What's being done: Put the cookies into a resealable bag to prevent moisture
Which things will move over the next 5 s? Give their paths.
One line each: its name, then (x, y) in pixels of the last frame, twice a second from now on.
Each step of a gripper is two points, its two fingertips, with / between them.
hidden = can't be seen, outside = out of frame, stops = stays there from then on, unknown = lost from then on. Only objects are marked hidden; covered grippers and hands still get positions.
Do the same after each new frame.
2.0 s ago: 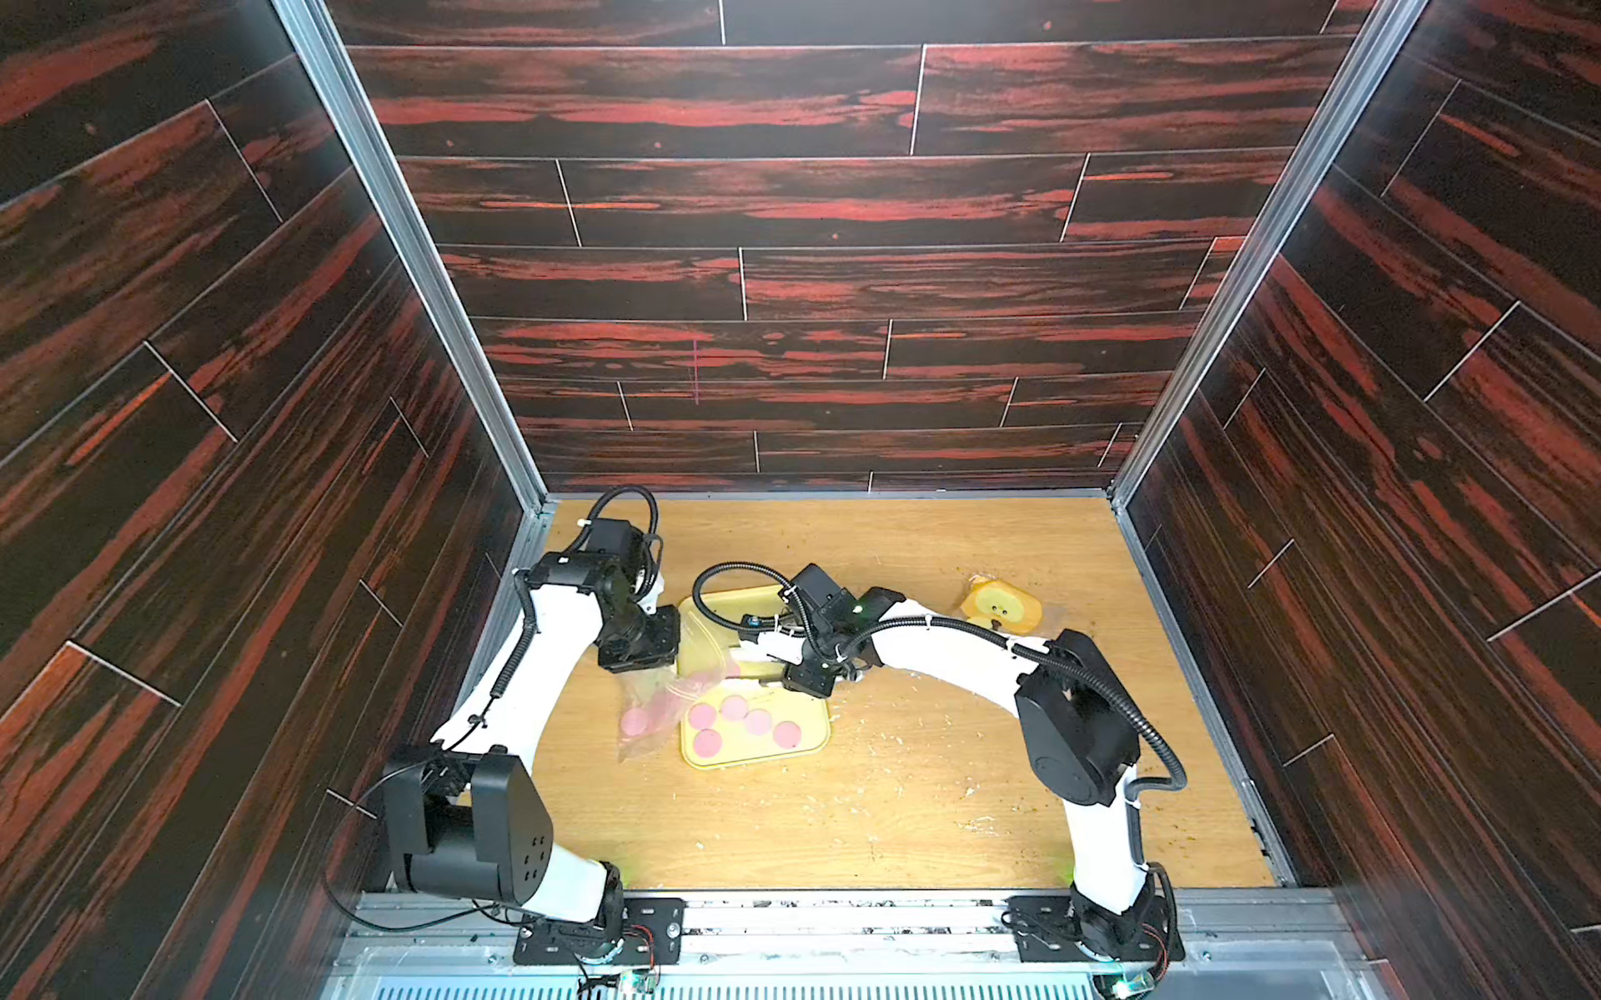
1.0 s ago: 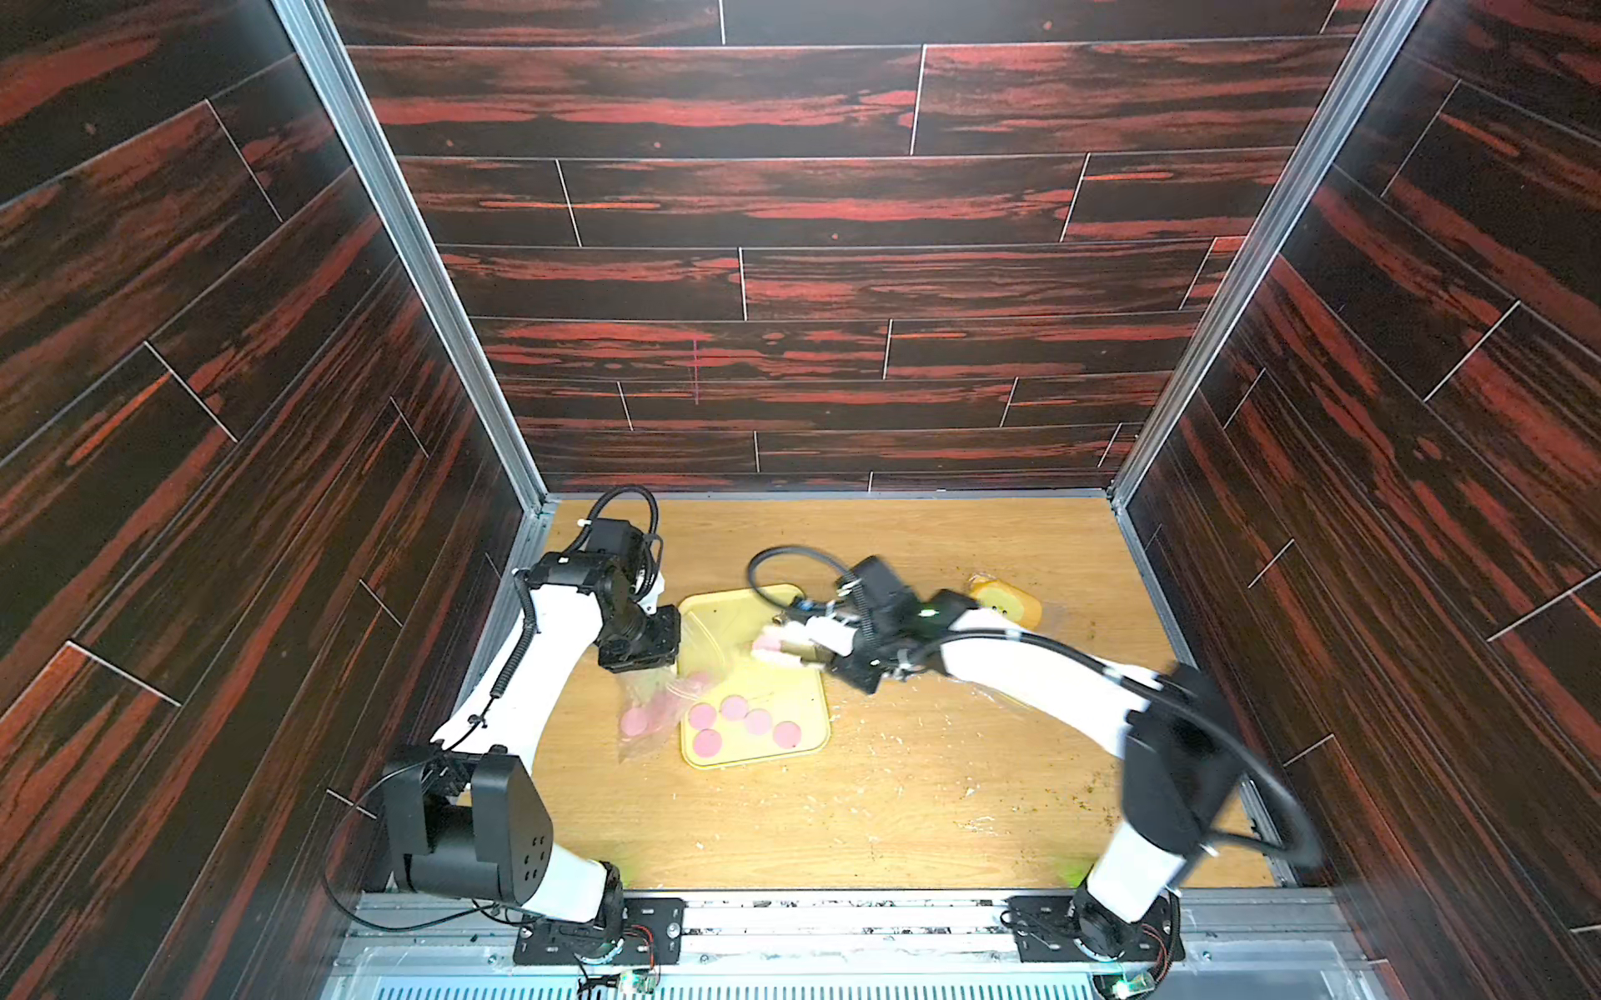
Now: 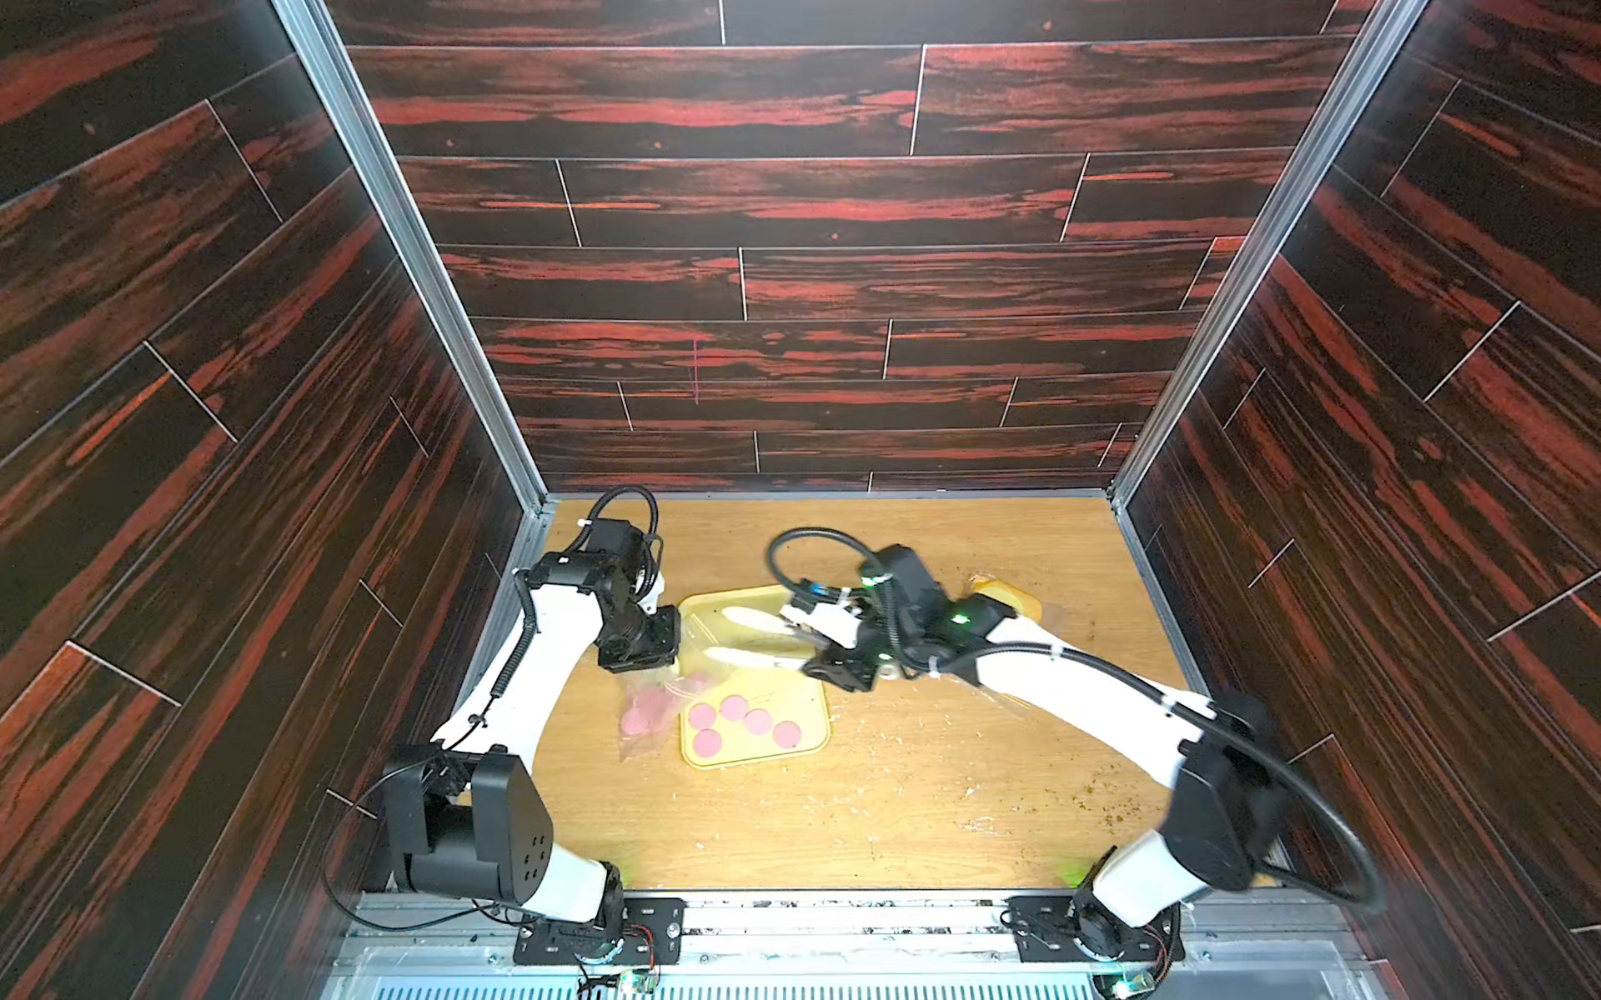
clear resealable bag with yellow print: (668, 687) (668, 687) (668, 687) (668, 687) (668, 687) (668, 687) (668, 687) (669, 686) (676, 681) (686, 674) (690, 662)
metal tongs with white tips: (793, 645) (821, 677) (799, 702) (791, 702) (800, 690) (836, 663) (791, 643) (773, 649) (808, 666) (806, 678) (801, 684)
round pink cookie: (733, 707) (733, 707) (733, 707) (735, 703) (744, 685) (772, 650) (715, 637) (683, 685) (681, 685) (688, 681) (691, 670)
robot's right gripper: (803, 669)/(815, 640) (829, 709)/(840, 681) (805, 720)/(814, 691) (805, 722)/(812, 696) (808, 715)/(814, 694) (842, 691)/(851, 669) (796, 660)/(804, 635) (787, 672)/(796, 642) (840, 689)/(852, 664) (810, 698)/(825, 669) (803, 707)/(823, 669)

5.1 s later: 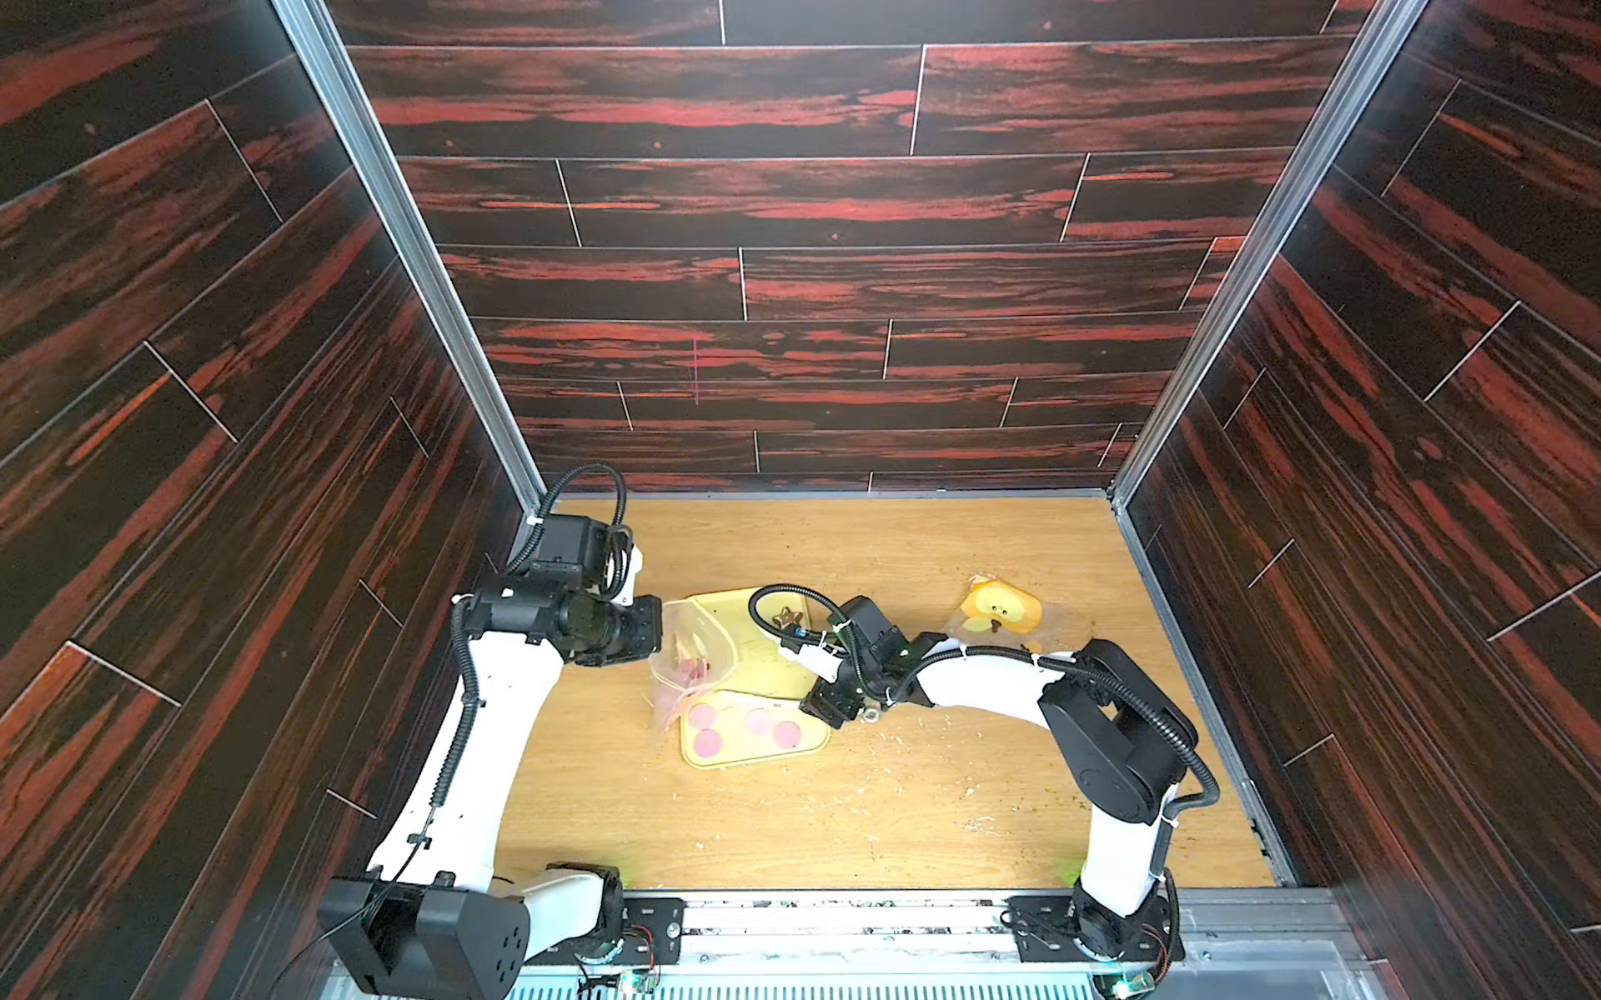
clear resealable bag with yellow print: (691, 660) (723, 637) (815, 607) (884, 613) (892, 634) (889, 647) (886, 657) (876, 662) (866, 670) (861, 677) (861, 682)
round pink cookie: (675, 687) (709, 661) (807, 628) (882, 642) (887, 663) (882, 666) (881, 670) (886, 680) (888, 687) (878, 695) (876, 695)
round pink cookie: (691, 667) (725, 650) (820, 625) (892, 642) (895, 664) (892, 668) (891, 672) (893, 682) (893, 690) (883, 700) (881, 700)
robot's left gripper: (657, 639)/(657, 639) (678, 614)/(678, 614) (807, 584)/(807, 584) (895, 573)/(895, 573) (895, 607)/(895, 607) (889, 617)/(889, 617) (885, 619)/(885, 619) (879, 623)/(879, 623) (869, 640)/(869, 640) (861, 660)/(861, 660) (856, 666)/(856, 666)
robot's right gripper: (803, 708)/(824, 669) (835, 667)/(861, 626) (908, 634)/(942, 593) (924, 627)/(956, 593) (928, 636)/(956, 607) (913, 649)/(932, 621) (897, 635)/(907, 615) (887, 644)/(892, 633) (888, 665)/(909, 626) (869, 678)/(886, 638) (861, 665)/(868, 648)

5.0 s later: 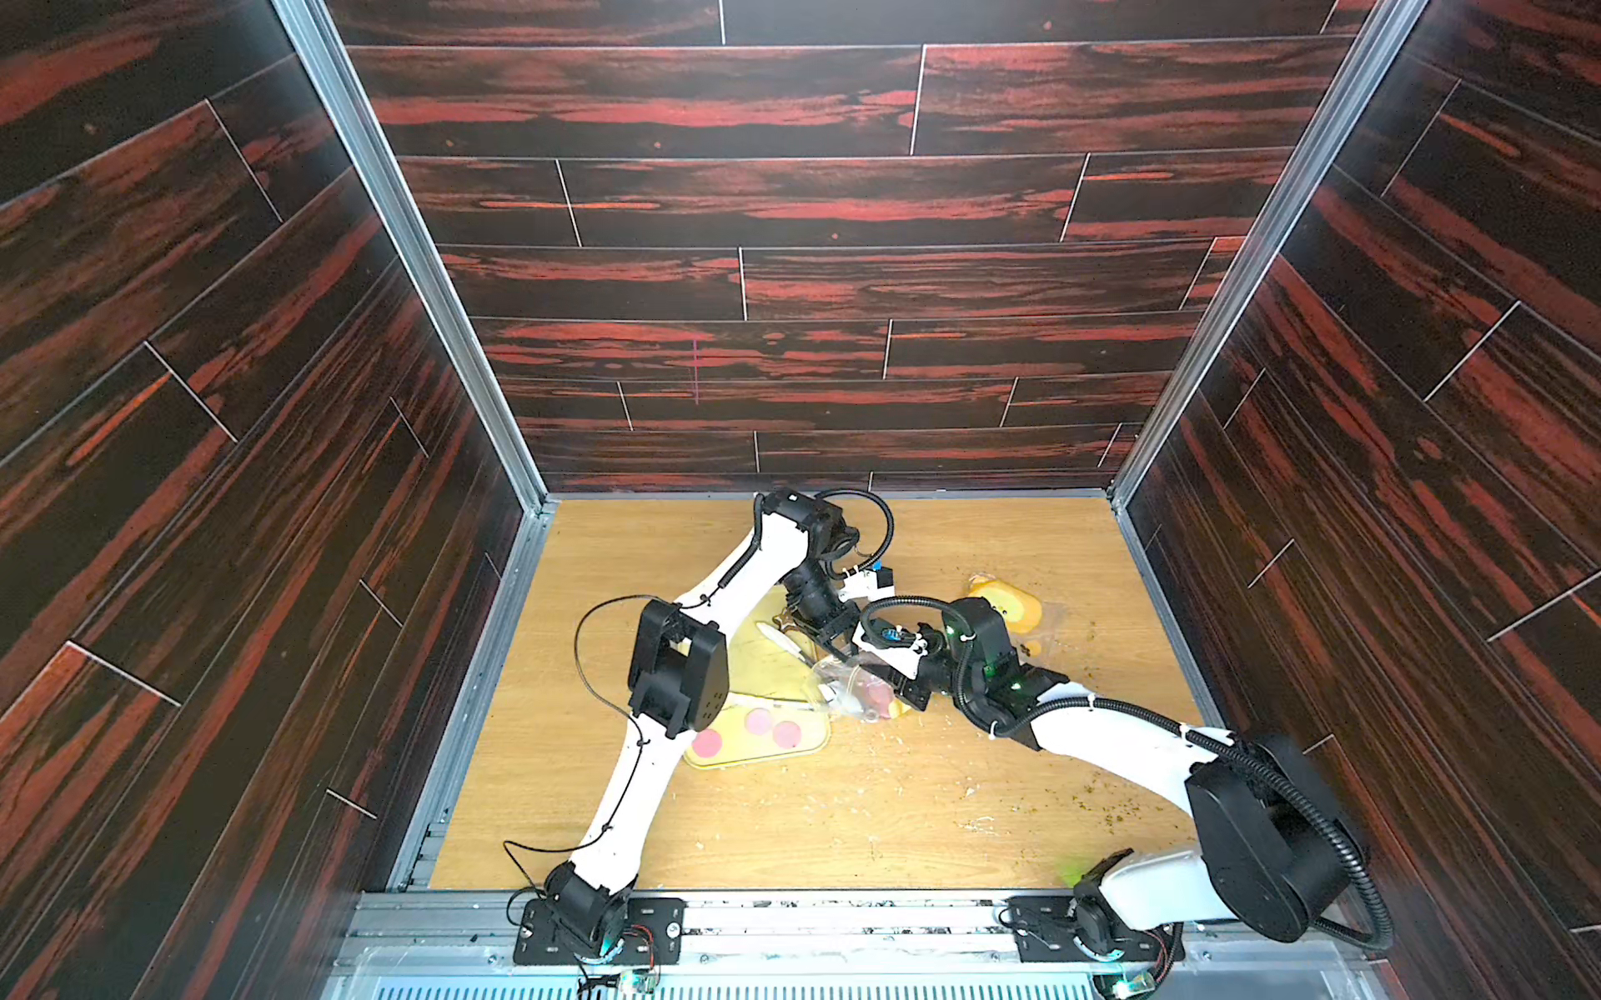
clear resealable bag with yellow print: (861, 682) (861, 682) (858, 680) (858, 675) (868, 662) (881, 649) stops
round pink cookie: (881, 700) (881, 700) (878, 695) (876, 687) (881, 672) stops
robot's left gripper: (856, 666)/(856, 666) (853, 667)/(853, 667) (851, 667)/(851, 667) (849, 666)/(849, 666) (844, 642)/(852, 648) (849, 582)/(868, 617) (881, 555)/(898, 596) (902, 569)/(917, 616) (906, 599)/(913, 623) (911, 610)/(912, 613) (912, 614)/(912, 614)
robot's right gripper: (861, 665)/(868, 648) (872, 666)/(882, 645) (874, 662)/(881, 649) (877, 656)/(877, 656) (900, 645)/(900, 645) (916, 622)/(916, 622) stops

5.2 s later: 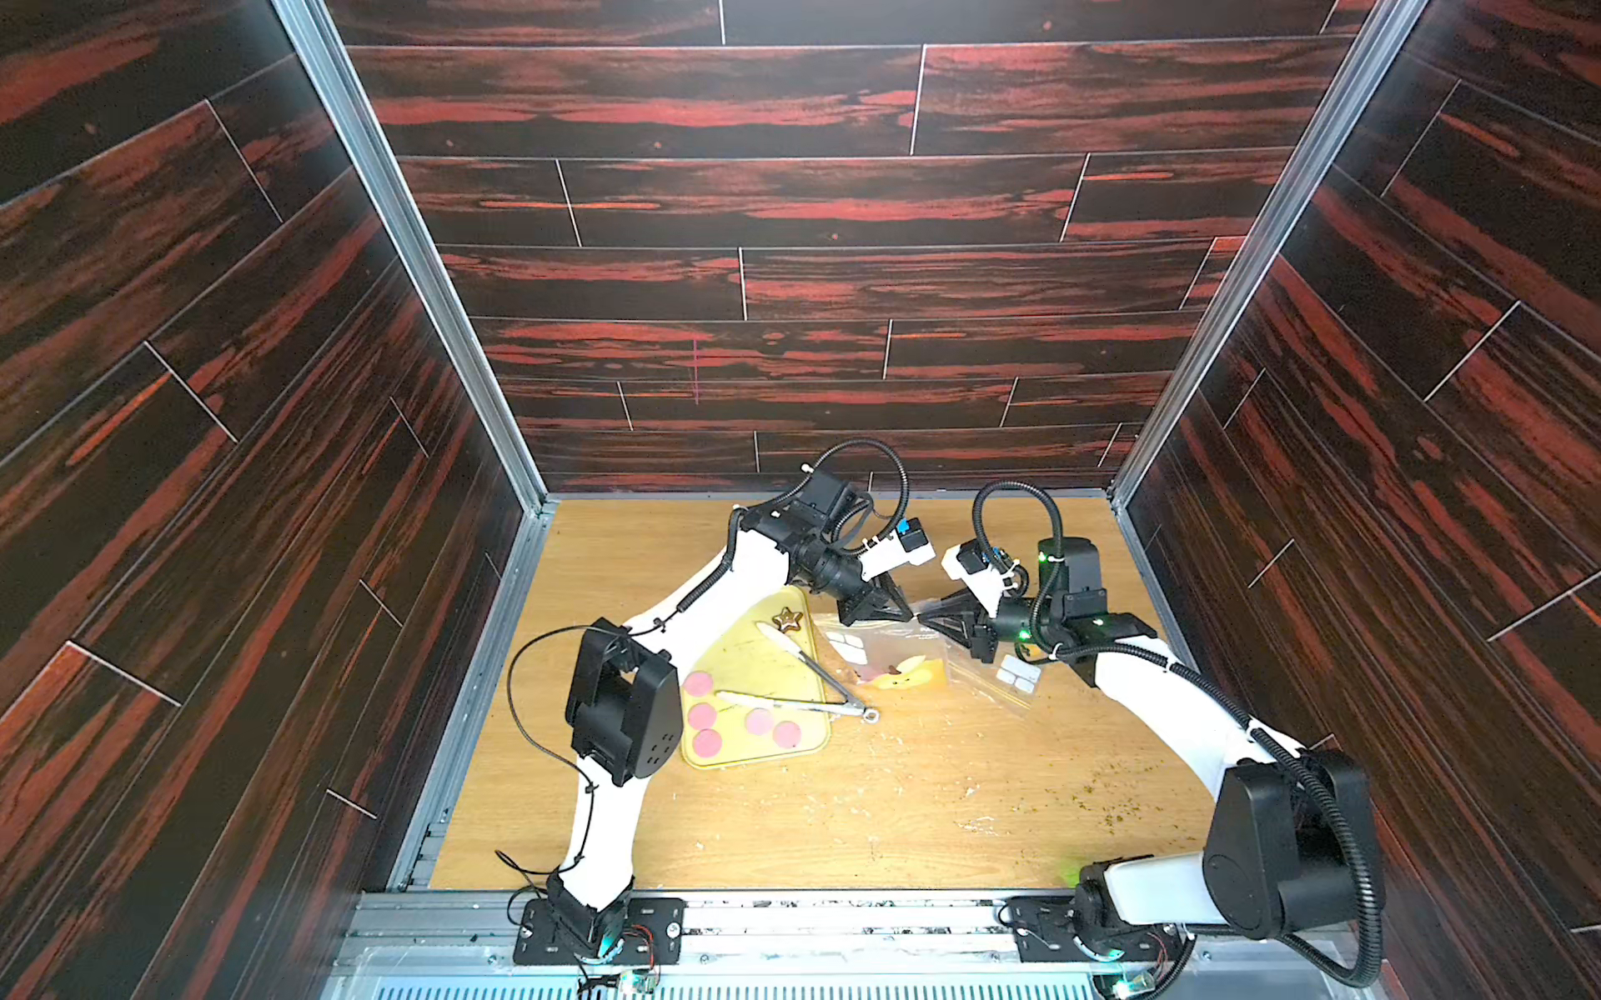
robot's left gripper: (910, 616)/(910, 616) (903, 606)/(907, 620) (909, 614)/(912, 623) (916, 619)/(916, 619) (909, 620)/(909, 620) (899, 619)/(899, 619) (883, 618)/(884, 621) (870, 617)/(870, 617) (857, 614)/(857, 614) (843, 613)/(843, 613) (840, 606)/(840, 606)

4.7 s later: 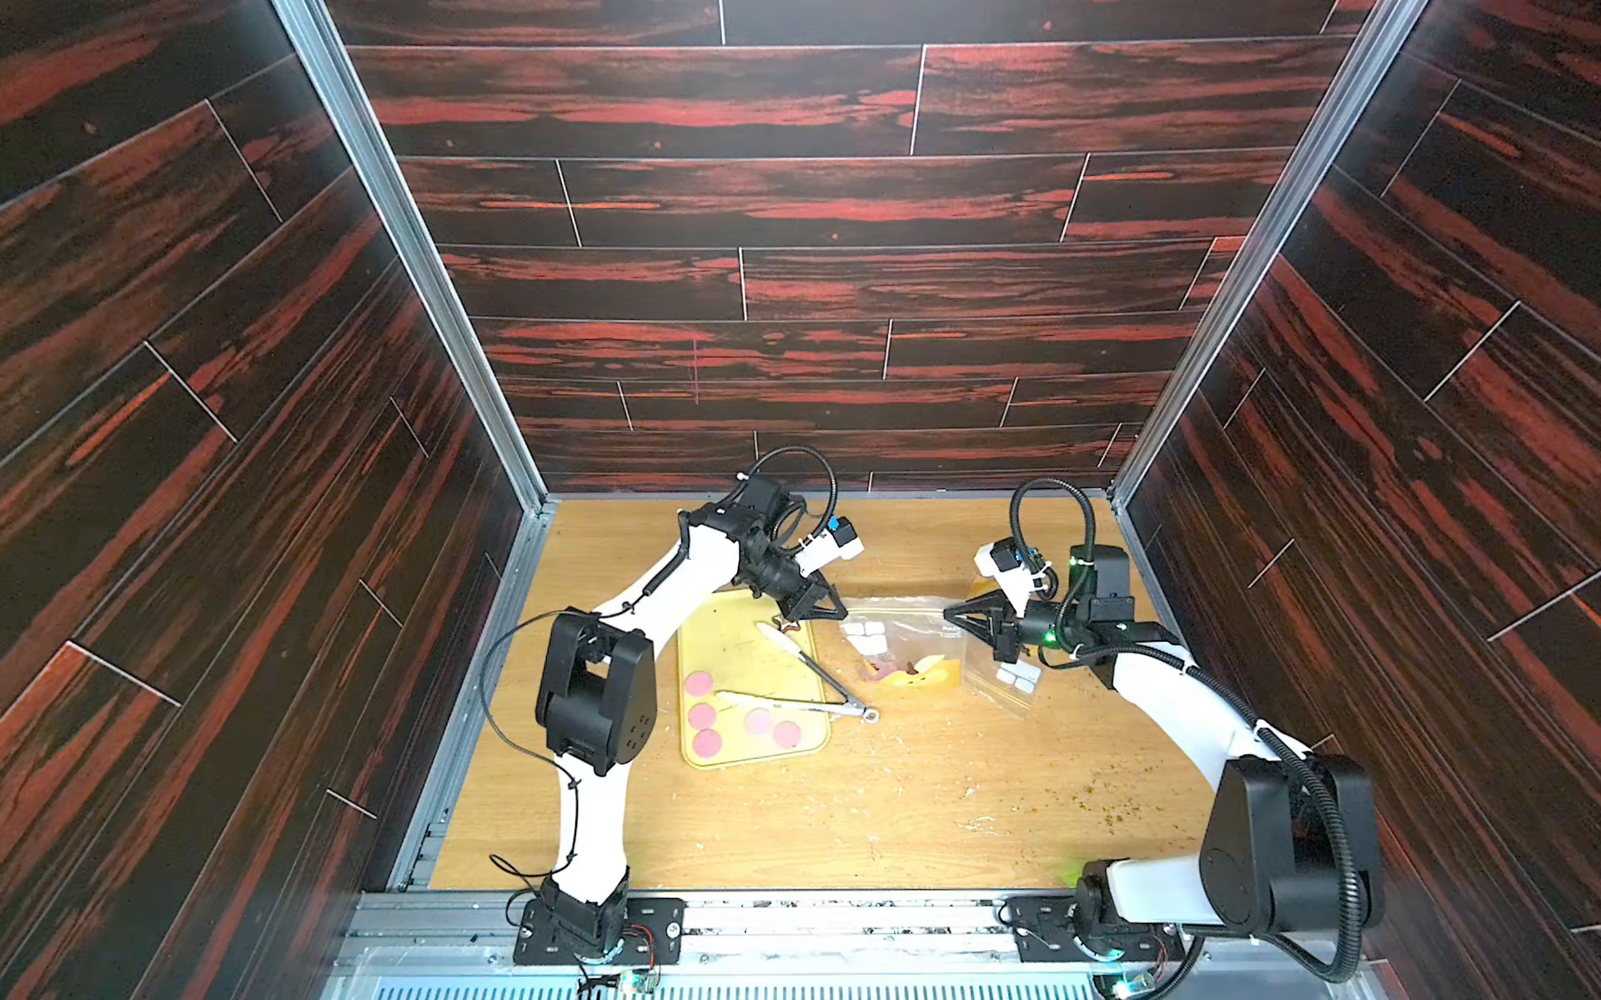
clear resealable bag with yellow print: (901, 642) (886, 627) (886, 635) (886, 635) (883, 637) (876, 637) (873, 632) stops
round pink cookie: (881, 665) (868, 645) (868, 652) (868, 655) (863, 657) (856, 657) (850, 652) stops
round pink cookie: (896, 655) (883, 640) (883, 647) (883, 650) (878, 655) (876, 652) (870, 645) stops
robot's right gripper: (945, 612)/(945, 612) (900, 621)/(918, 586) (870, 614)/(875, 595) (856, 614)/(859, 593) (850, 606)/(851, 604) (862, 607)/(863, 602) (879, 605)/(880, 600) (891, 601)/(893, 595) (912, 599)/(915, 592) (926, 592)/(929, 585) (951, 602)/(970, 576)

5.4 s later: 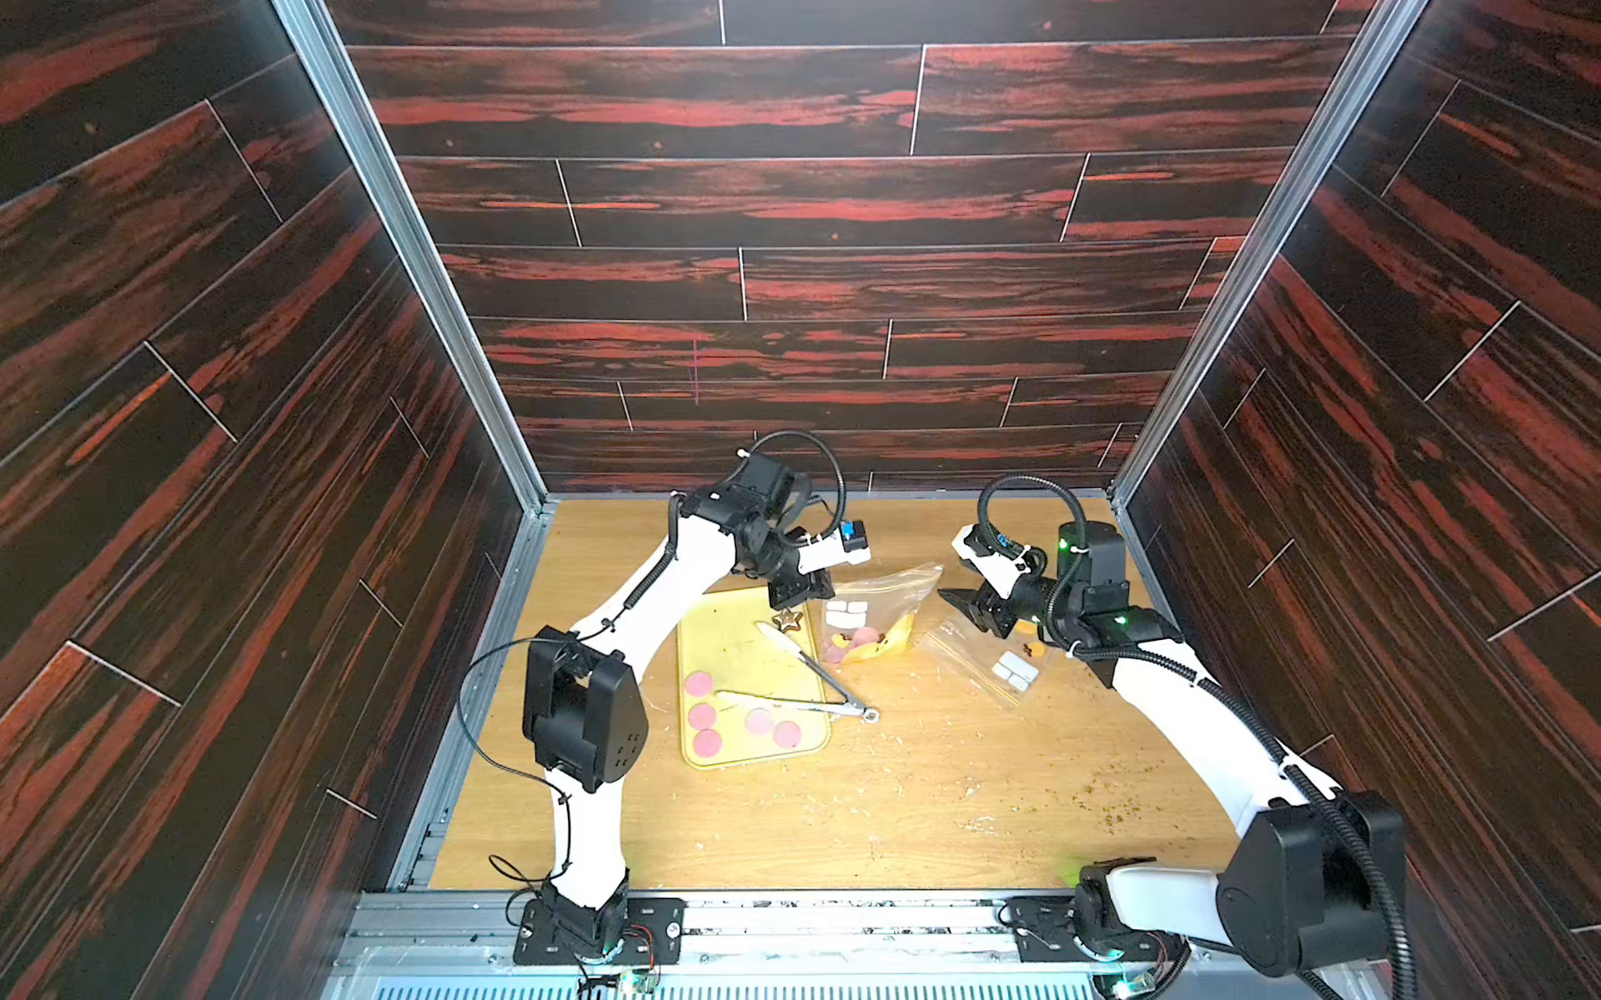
robot's left gripper: (830, 594)/(830, 594) (836, 580)/(836, 580) (845, 584)/(845, 584) (839, 587)/(839, 587) (837, 582)/(837, 582) (844, 578)/(846, 593) (852, 569)/(854, 580) (860, 565)/(860, 565) (857, 579)/(857, 579) stops
robot's right gripper: (940, 591)/(960, 563) (909, 607)/(922, 571) (883, 608)/(892, 573) (878, 608)/(884, 584) (891, 602)/(892, 598) (897, 604)/(897, 604) (902, 605)/(902, 605) (906, 604)/(906, 602) (885, 596)/(892, 572) (856, 603)/(858, 591) (856, 594)/(856, 594)

